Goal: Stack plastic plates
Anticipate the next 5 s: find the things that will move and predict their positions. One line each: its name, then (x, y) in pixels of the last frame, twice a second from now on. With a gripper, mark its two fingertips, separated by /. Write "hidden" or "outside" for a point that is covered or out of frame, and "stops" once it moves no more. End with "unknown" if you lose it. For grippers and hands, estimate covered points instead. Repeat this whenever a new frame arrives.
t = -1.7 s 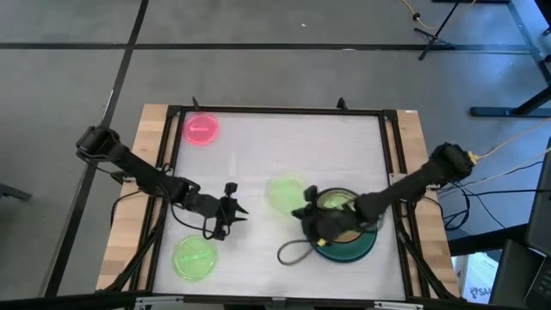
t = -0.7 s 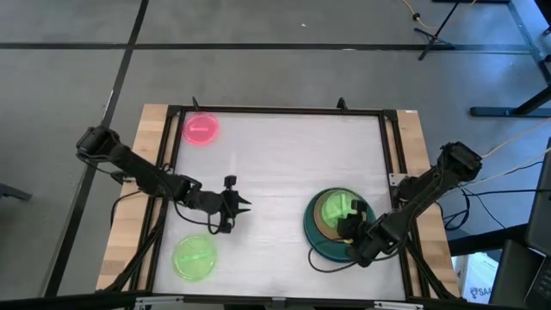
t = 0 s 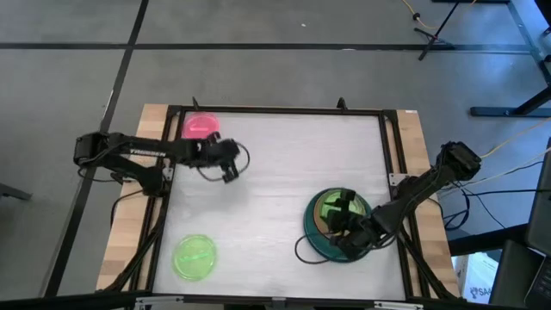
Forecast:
translucent pink plate: (201, 128) (201, 128) (201, 128) (205, 129) (231, 146) (253, 166) (263, 184) (273, 201) (288, 209) (306, 210) (334, 219)
robot's left gripper: (234, 155)/(235, 159) (210, 139)/(212, 142) (209, 140)/(212, 143) (211, 143)/(211, 143) (231, 152)/(231, 152) (257, 196)/(257, 196) (260, 216)/(260, 216) (262, 221)/(262, 221) (263, 220)/(263, 221) (259, 213)/(257, 221) (257, 208)/(255, 216)
robot's right gripper: (321, 216)/(324, 204) (320, 212)/(323, 200) (320, 212)/(323, 200) (321, 213)/(323, 201) (321, 217)/(322, 205) (312, 220)/(313, 207) (295, 220)/(295, 207) (288, 226)/(287, 217) (287, 221)/(287, 221) (303, 219)/(303, 219) (337, 235)/(337, 235)

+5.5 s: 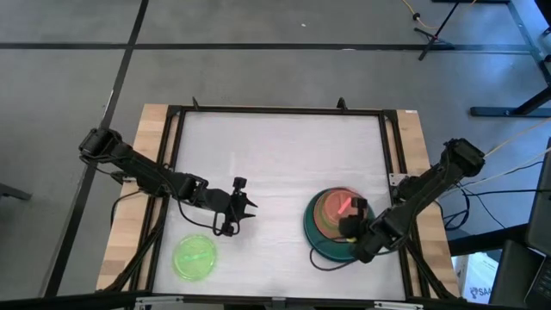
translucent green plate: (195, 257) (195, 257) (195, 257) (195, 257) (195, 257) (211, 256) (226, 251) (240, 241) (255, 231) (258, 228) (260, 227)
robot's left gripper: (257, 207)/(255, 215) (256, 211)/(254, 218) (228, 219)/(227, 226) (197, 227)/(197, 233) (195, 230)/(196, 237) (204, 233)/(204, 233) (232, 231)/(232, 231) (246, 219)/(246, 219) (253, 207)/(253, 207) stops
robot's right gripper: (342, 225)/(342, 225) (339, 243)/(338, 233) (329, 238)/(328, 225) (328, 239)/(327, 225) (326, 238)/(326, 225) (325, 236)/(325, 223) (318, 238)/(317, 225) (298, 243)/(293, 233) (284, 235)/(279, 228) (278, 230)/(273, 225) (279, 228)/(274, 222)

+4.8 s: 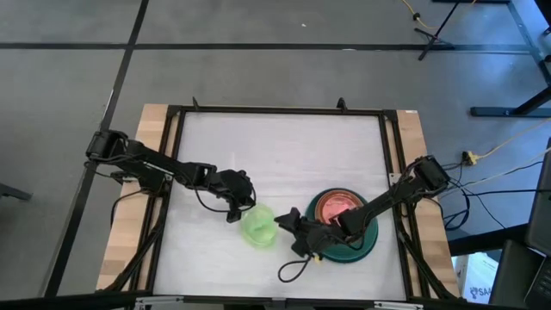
translucent green plate: (259, 226) (261, 227) (261, 227) (260, 224) (271, 218) (303, 217) (337, 217) stops
robot's left gripper: (255, 205)/(255, 205) (257, 206)/(257, 206) (258, 205)/(258, 205) (259, 204)/(258, 206) (247, 188)/(247, 193) (245, 191)/(245, 196) (245, 189)/(245, 194) (245, 190)/(245, 195) (252, 199)/(251, 204) (241, 185)/(241, 189) (230, 174)/(230, 177)
robot's right gripper: (279, 224)/(275, 219) (283, 228)/(277, 223) (281, 230)/(275, 226) (278, 227)/(277, 227) (284, 228)/(284, 227) (325, 235)/(325, 234) (344, 233)/(344, 232) (343, 235)/(344, 227) (335, 226)/(334, 216) (332, 202)/(331, 191) (339, 181)/(339, 181)

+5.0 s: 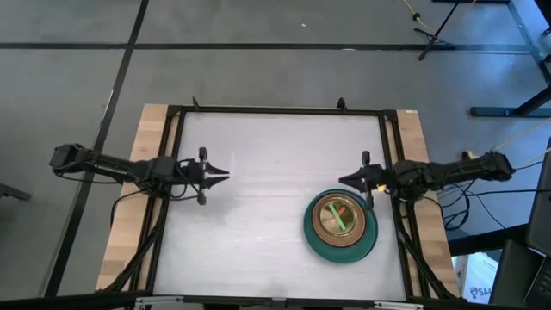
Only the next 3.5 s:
robot's left gripper: (230, 174)/(230, 177) (225, 175)/(225, 178) (216, 174)/(216, 174) stops
robot's right gripper: (339, 181)/(339, 181) (343, 176)/(344, 175) stops

